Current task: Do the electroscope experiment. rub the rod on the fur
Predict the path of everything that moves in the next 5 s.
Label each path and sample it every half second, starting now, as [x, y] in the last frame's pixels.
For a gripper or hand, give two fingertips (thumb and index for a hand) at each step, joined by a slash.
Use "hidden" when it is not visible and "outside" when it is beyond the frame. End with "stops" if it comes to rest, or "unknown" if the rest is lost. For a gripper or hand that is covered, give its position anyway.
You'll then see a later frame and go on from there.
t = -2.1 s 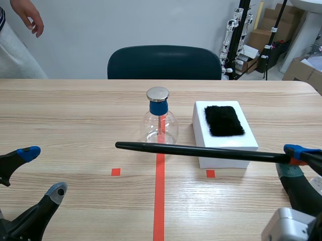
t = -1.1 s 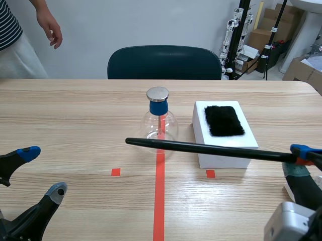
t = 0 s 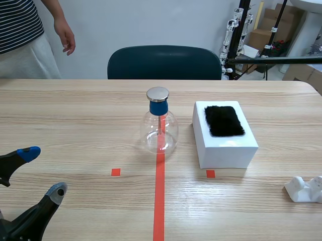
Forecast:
black rod: [307, 60] [295, 79] [281, 95] [278, 101] [272, 102] [269, 104] [271, 106] [272, 108] [274, 109] [276, 111] [277, 112]
hand on the left: outside outside outside outside outside outside outside [113, 42]/[112, 47] [123, 38]/[122, 42] [135, 32]/[134, 37] [150, 30]/[149, 34]
hand on the right: [65, 47]/[68, 55] [68, 49]/[70, 56] [72, 48]/[74, 56] [77, 47]/[79, 54] [99, 39]/[101, 45] [118, 38]/[120, 43] [155, 32]/[156, 38] [191, 27]/[192, 32] [207, 25]/[208, 31] [217, 25]/[218, 31] [228, 25]/[229, 31]
robot's right gripper: outside outside outside [318, 88]/[318, 82] [315, 86]/[315, 80] [310, 98]/[310, 92] [300, 94]/[300, 88] [306, 96]/[306, 90] [309, 103]/[309, 96] stops

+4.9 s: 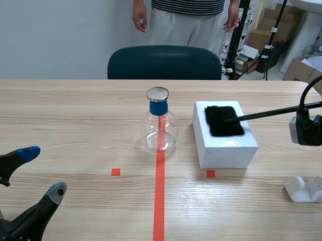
black rod: [278, 112] [273, 114] [272, 115] [273, 115] [277, 115] [276, 117] [277, 118] [272, 100] [256, 84] [241, 113] [234, 151]
hand on the left: [145, 28]/[144, 32] [169, 38]/[167, 42] [208, 48]/[205, 54] [242, 43]/[240, 49] [238, 26]/[237, 30] [202, 17]/[204, 19] [176, 17]/[179, 18] [142, 26]/[146, 26] [88, 39]/[92, 39] [56, 46]/[59, 47] [32, 55]/[35, 56]
hand on the right: [225, 25]/[226, 32] [241, 25]/[241, 31] [272, 25]/[272, 30] [299, 27]/[298, 33] outside [257, 39]/[256, 46] [247, 45]/[247, 51] [220, 50]/[222, 56] [187, 43]/[188, 50] [167, 43]/[168, 49] [142, 45]/[145, 51]
robot's right gripper: [320, 101]/[320, 94] outside outside [321, 100]/[321, 94] [310, 104]/[310, 98] [308, 105]/[308, 98] outside [317, 99]/[319, 92] [313, 71]/[316, 62] [305, 99]/[311, 90] [307, 138]/[313, 129]

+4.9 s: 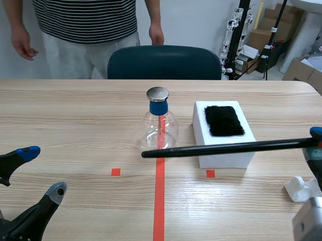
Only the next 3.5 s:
black rod: [234, 148] [234, 161] [231, 154] stops
hand on the right: [153, 44]/[156, 50] [99, 47]/[99, 52] [92, 54]/[93, 61] [58, 51]/[59, 58] [25, 60]/[28, 67] [4, 66]/[5, 73] outside outside
robot's right gripper: [307, 135]/[313, 125] [305, 142]/[310, 133] [305, 135]/[311, 125] stops

